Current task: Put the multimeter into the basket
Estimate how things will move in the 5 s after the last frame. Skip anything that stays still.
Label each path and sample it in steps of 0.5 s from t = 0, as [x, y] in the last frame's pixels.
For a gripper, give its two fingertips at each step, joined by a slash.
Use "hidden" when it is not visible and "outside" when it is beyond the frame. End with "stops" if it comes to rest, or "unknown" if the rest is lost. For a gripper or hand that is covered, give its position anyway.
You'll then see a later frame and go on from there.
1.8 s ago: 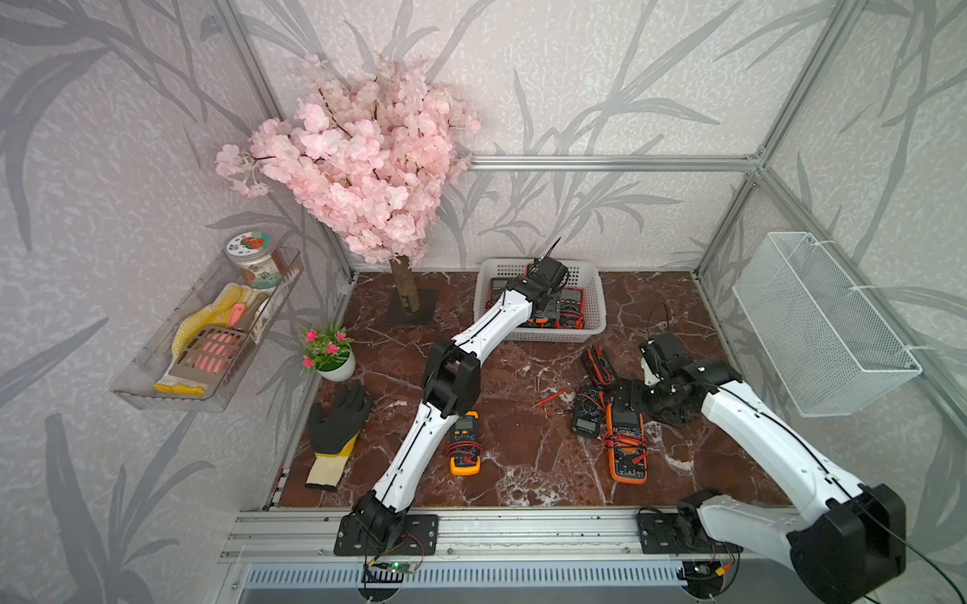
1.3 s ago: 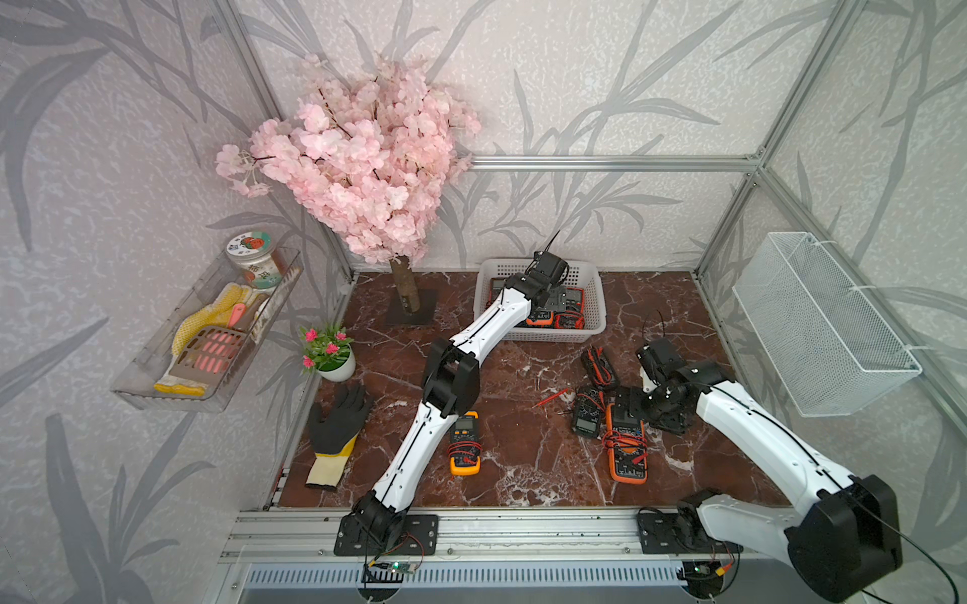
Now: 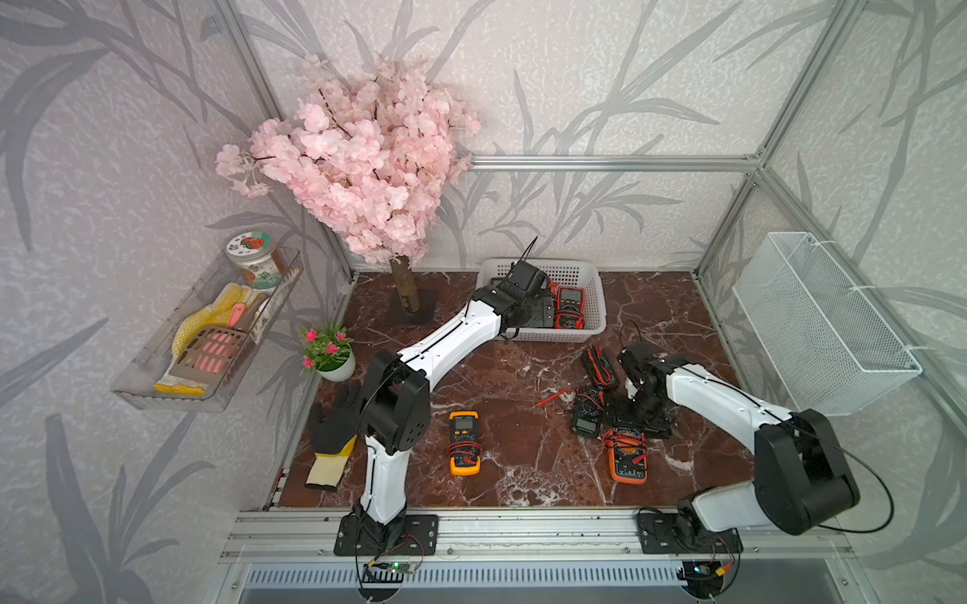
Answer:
large orange multimeter: [626, 442] [630, 441] [635, 439] [623, 390] [598, 334] [579, 297] stops
robot's left gripper: [512, 316]/[548, 314] [509, 319]/[545, 317] [508, 314]/[545, 311] [498, 328]/[535, 325] [483, 342]/[521, 341] [481, 344]/[518, 342] [478, 343]/[515, 341] [471, 346]/[509, 344] [447, 374]/[486, 368] [447, 407]/[486, 400] [440, 427]/[479, 419]
robot's right gripper: [606, 427]/[645, 436] [607, 429]/[640, 437] [615, 423]/[649, 430] [610, 369]/[644, 377] [579, 298]/[610, 305] [568, 272]/[596, 279] [566, 281]/[594, 287] [562, 287]/[593, 294] [563, 292]/[596, 299] [560, 339]/[593, 344] [554, 364]/[587, 367]

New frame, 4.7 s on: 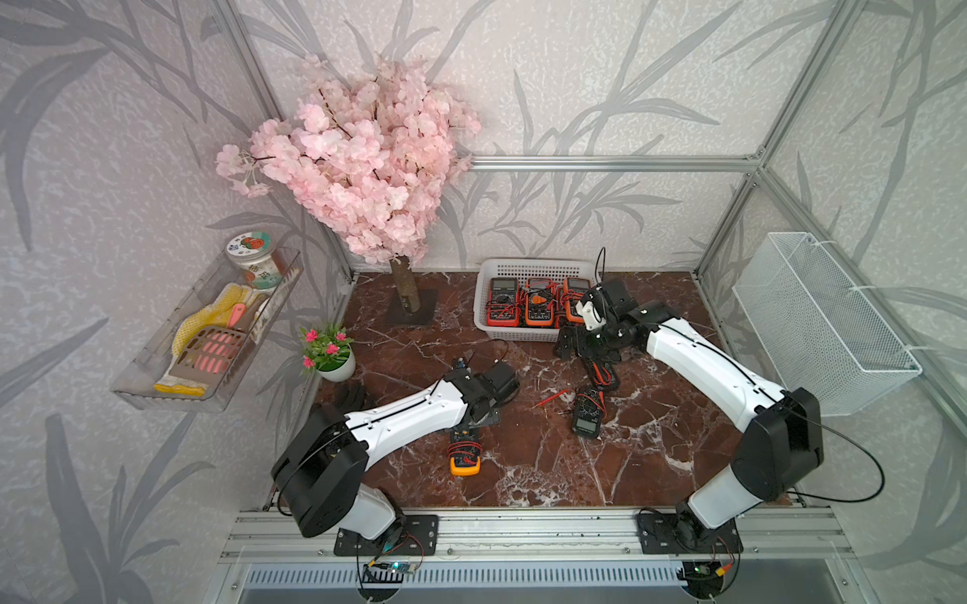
yellow multimeter: [464, 442] [464, 442] [464, 442] [466, 442] [479, 401] [505, 334] [529, 306] [537, 304] stops
robot's left gripper: [444, 419]/[483, 411] [442, 430]/[480, 422] [444, 437]/[480, 429] [452, 434]/[478, 429] [465, 392]/[492, 389] [493, 315]/[519, 314] [521, 290]/[545, 291] [530, 291]/[553, 291] [527, 295]/[560, 294] [530, 290]/[565, 290] [543, 337]/[580, 340]
robot's right gripper: [554, 353]/[587, 357] [554, 365]/[588, 367] [569, 363]/[605, 364] [583, 353]/[618, 360] [578, 349]/[611, 359] [581, 350]/[615, 360] [587, 356]/[623, 364] [589, 379]/[625, 386] [588, 394]/[624, 401] [589, 387]/[625, 395] [607, 386]/[644, 399]

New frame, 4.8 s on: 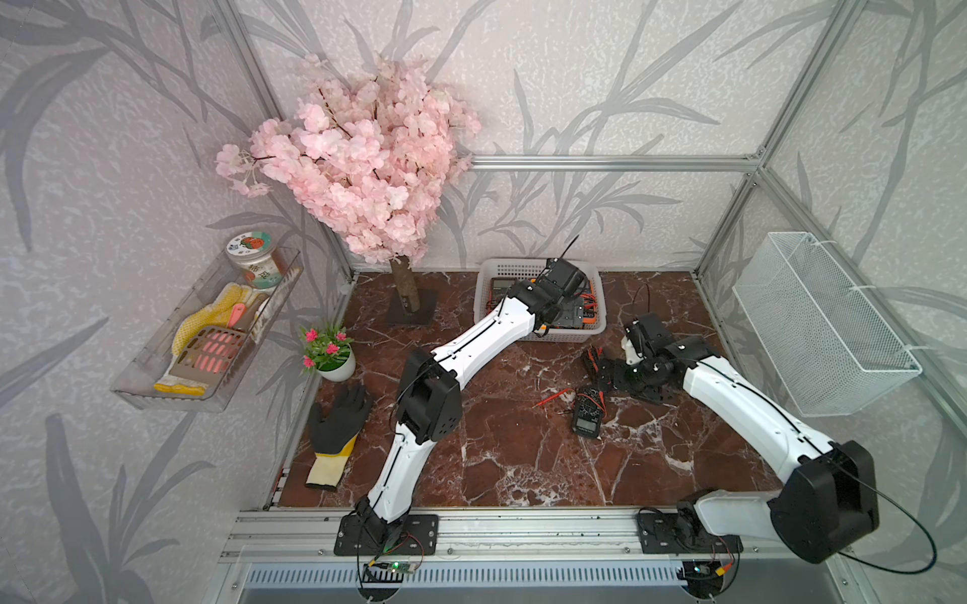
small black multimeter: [586, 414] [586, 414] [586, 414] [586, 414] [574, 414] [561, 415] hidden hidden hidden hidden hidden
robot's left gripper: [539, 312]/[576, 313] [551, 368]/[588, 375] [573, 395]/[611, 408] [570, 405]/[607, 418] [570, 413]/[599, 424] [556, 420]/[581, 430] [528, 383]/[555, 389] [493, 316]/[520, 316] [493, 280]/[517, 280] [497, 287]/[520, 287] [493, 292]/[519, 291]
robot's right gripper: [595, 384]/[631, 394] [627, 397]/[663, 415] [636, 406]/[672, 429] [633, 408]/[668, 431] [633, 409]/[668, 432] [631, 408]/[666, 431] [623, 389]/[653, 413] [593, 354]/[621, 373] [583, 346]/[615, 358] [585, 353]/[618, 361] [588, 359]/[622, 366]

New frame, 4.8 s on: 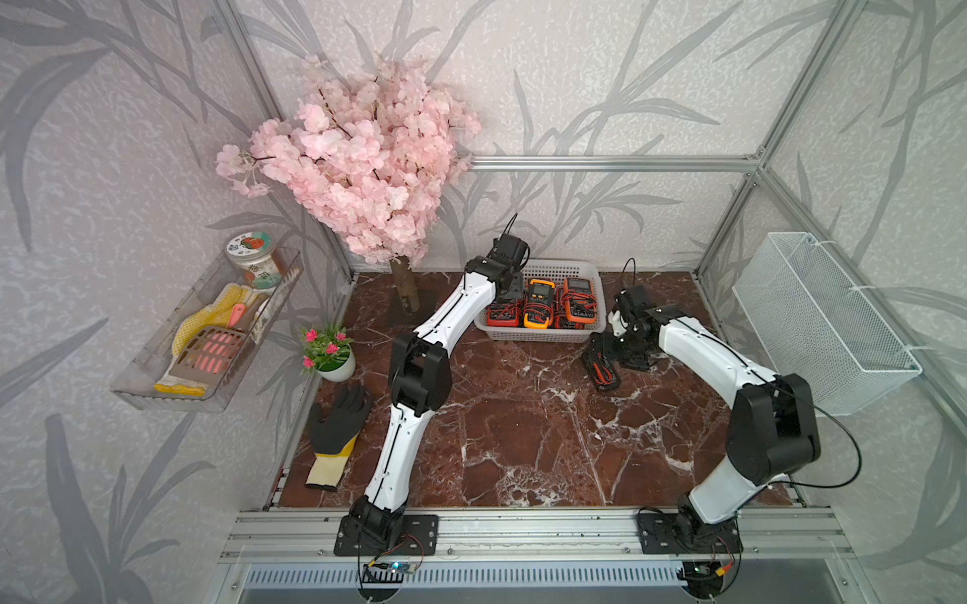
slim black multimeter with red leads: [600, 368] [600, 368] [600, 369] [601, 369] [602, 370] [603, 374] [607, 376] [604, 347] [580, 297] [575, 294] [568, 293]
robot's left gripper: [493, 289]/[515, 288] [494, 297]/[524, 296] [495, 288]/[528, 285] [494, 271]/[529, 264] [486, 294]/[521, 286] [480, 308]/[515, 300] [471, 325]/[506, 316] [463, 340]/[498, 331] stops
robot's right gripper: [587, 358]/[621, 365] [587, 363]/[621, 369] [588, 367]/[621, 372] [587, 361]/[620, 366] [587, 373]/[620, 377] [590, 377]/[616, 380] [594, 383]/[621, 387] [593, 350]/[620, 356] [567, 300]/[591, 307] [560, 293]/[583, 300] [558, 292]/[586, 300]

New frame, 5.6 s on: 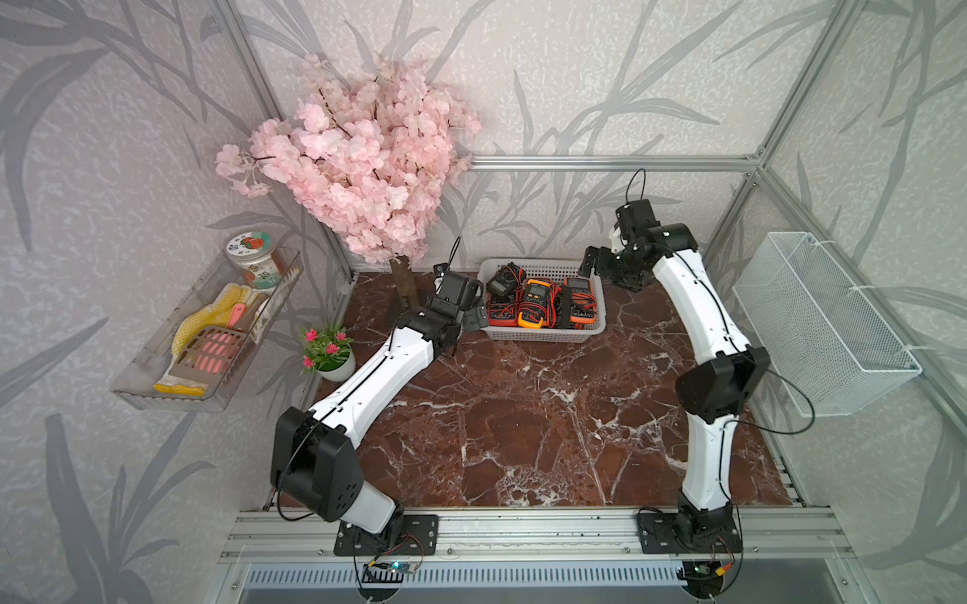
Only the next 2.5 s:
robot's left gripper: [439, 317]/[477, 309] [401, 318]/[442, 308] [362, 348]/[401, 335] [368, 361]/[404, 351] stops
robot's right gripper: [579, 273]/[613, 283] [624, 307]/[657, 320] [645, 335]/[681, 345] [648, 335]/[684, 344] [644, 358]/[679, 364] [639, 347]/[674, 350]

